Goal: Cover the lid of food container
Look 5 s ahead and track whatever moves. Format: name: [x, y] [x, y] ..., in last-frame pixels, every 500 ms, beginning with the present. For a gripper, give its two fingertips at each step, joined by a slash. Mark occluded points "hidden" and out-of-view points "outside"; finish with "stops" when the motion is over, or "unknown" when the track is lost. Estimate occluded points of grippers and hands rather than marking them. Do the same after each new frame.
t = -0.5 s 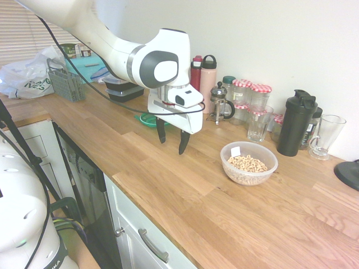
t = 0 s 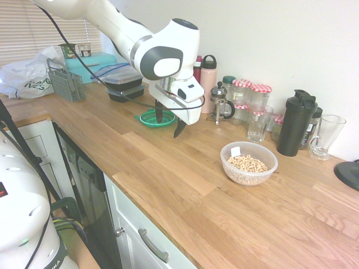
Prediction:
green plastic lid: [156, 118] [156, 118] [156, 118] [156, 118] [156, 118] [156, 118] [156, 118] [160, 113] [164, 109] [180, 108] [207, 95]
gripper: [137, 148]/[118, 136] [133, 144]/[118, 127] [125, 140]/[112, 123] [126, 140]/[114, 123] [122, 138]/[110, 121] [121, 139]/[111, 122] [120, 137]/[114, 128] [122, 134]/[120, 131] [127, 121]/[127, 121] [149, 111]/[149, 111] [166, 81]/[166, 81]

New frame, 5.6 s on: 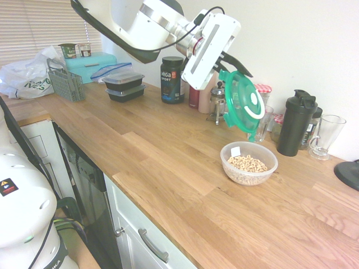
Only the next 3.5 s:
green plastic lid: [243, 103] [272, 123] [274, 141] [265, 142] [257, 142] [246, 144] [242, 149] [240, 153]
clear plastic bowl of cereal: [248, 163] [248, 163] [248, 163] [248, 163] [246, 163] [241, 161] stops
gripper: [201, 78]/[201, 79] [228, 91]/[228, 92] [234, 117]/[234, 117] [222, 116]/[222, 116] [215, 119]/[215, 119] [199, 120]/[196, 125] [189, 127]/[180, 138] [176, 127]/[160, 134]

